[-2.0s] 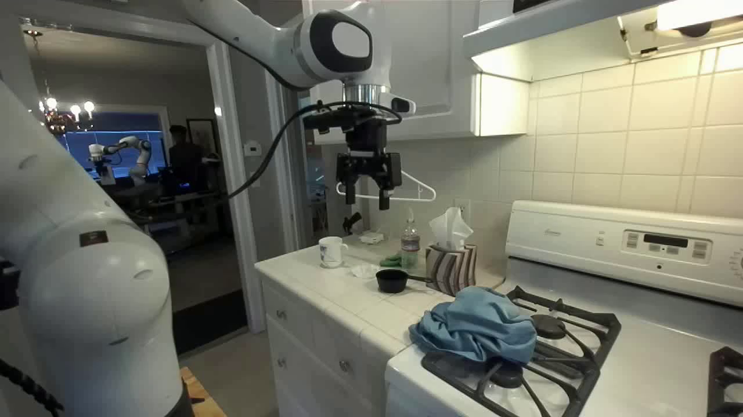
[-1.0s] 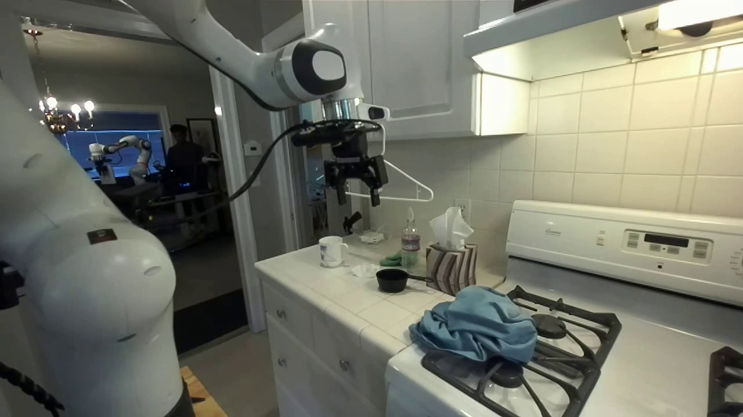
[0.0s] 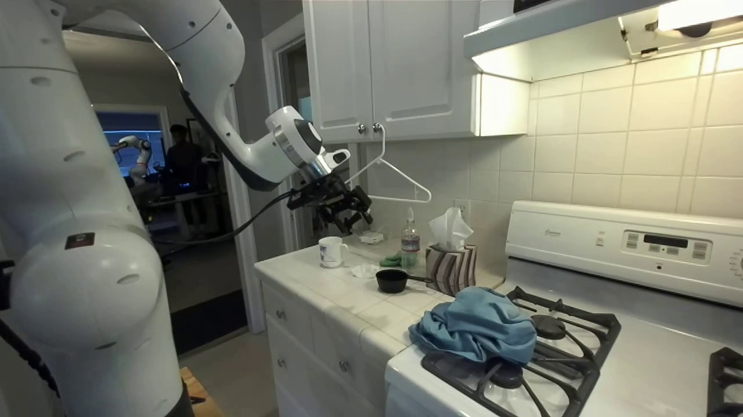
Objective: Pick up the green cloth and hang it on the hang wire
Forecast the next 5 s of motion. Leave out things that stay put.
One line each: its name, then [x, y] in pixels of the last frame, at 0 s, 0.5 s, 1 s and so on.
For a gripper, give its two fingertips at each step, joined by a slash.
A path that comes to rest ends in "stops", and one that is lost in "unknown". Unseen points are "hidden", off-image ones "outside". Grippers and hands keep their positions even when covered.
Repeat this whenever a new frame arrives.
gripper: [370, 222]/[346, 230] [369, 223]/[345, 230] [381, 241]/[356, 243] [383, 255]/[361, 256] [388, 255]/[368, 256] [389, 254]/[371, 253] [393, 254]/[375, 253] [393, 260]/[378, 259] [389, 263]/[384, 263] [377, 256]/[376, 256] [372, 249]/[371, 249]

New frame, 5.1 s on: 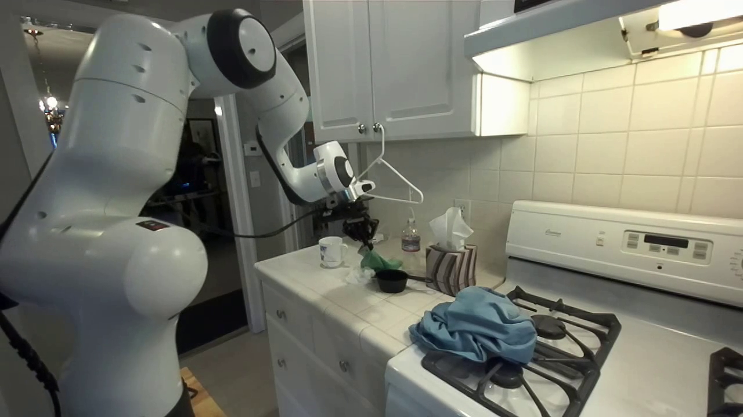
green cloth: [378, 262] [366, 241] [359, 218] [361, 200] [362, 182] [359, 179] [361, 174] [364, 189] [366, 206] [364, 204] [360, 184]
gripper: [371, 248]/[370, 248] [369, 214]/[368, 214] [355, 183]/[354, 184] [351, 147]/[350, 148] [359, 149]/[358, 150] [357, 151]/[356, 152] [360, 144]/[359, 145] [366, 162]/[365, 162] [365, 179]/[364, 179] [359, 176]/[358, 177] [356, 154]/[355, 155]

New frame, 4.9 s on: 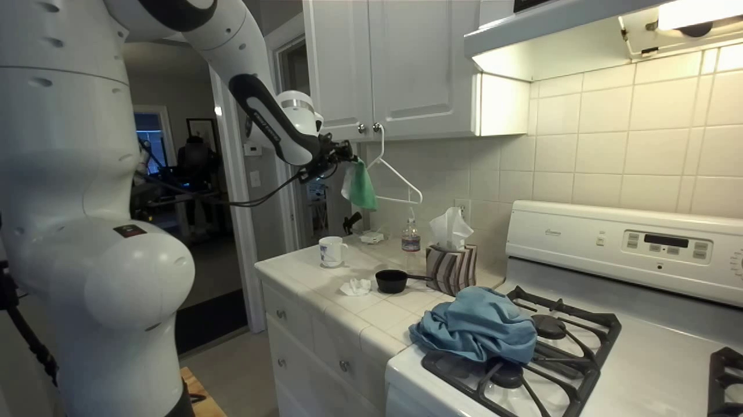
green cloth: [360, 188] [359, 172] [355, 166] [350, 161] [346, 155] [354, 160] [359, 165] [365, 175] [368, 187] [366, 194] [371, 200]
gripper: [356, 160]/[354, 160] [355, 146]/[355, 147] [357, 145]/[356, 146] [347, 143]/[346, 143] [342, 128]/[341, 129] [347, 133]/[347, 134] [352, 133]/[351, 134] [359, 145]/[359, 146] [364, 158]/[363, 159] [365, 165]/[364, 166] [371, 173]/[370, 173]

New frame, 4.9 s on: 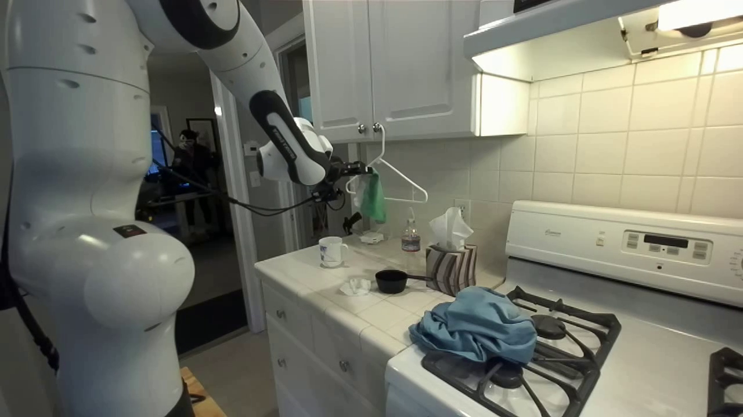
green cloth: [370, 199] [371, 202] [376, 200] [383, 196] [389, 192] [391, 195] [392, 200] [392, 205] [387, 208] [377, 213] [377, 212]
gripper: [370, 170]/[369, 171] [372, 174]/[371, 174] [374, 173]/[373, 173] [388, 167]/[387, 167] [393, 166]/[393, 166] [397, 171]/[396, 171] [420, 174]/[419, 174] [421, 177]/[419, 176] [411, 175]/[403, 172] [400, 173]/[389, 170] [395, 170]/[384, 171]

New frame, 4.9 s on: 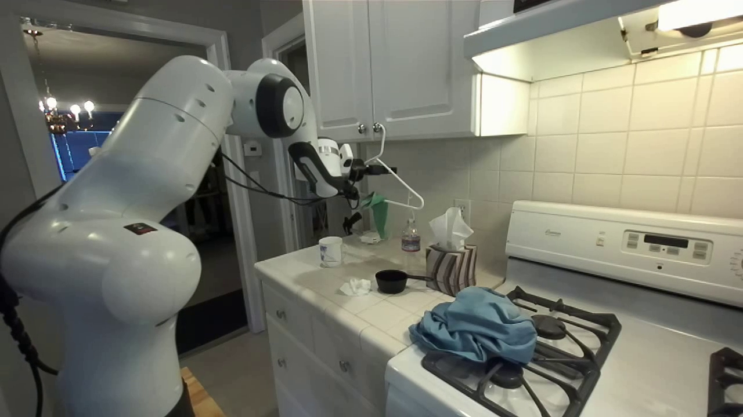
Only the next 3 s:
gripper: [395, 170]/[385, 170] [390, 180]/[380, 181] [381, 175]/[370, 177] [358, 171]/[344, 176] [346, 189]/[331, 195] [335, 199]/[321, 208] [337, 197]/[324, 206]

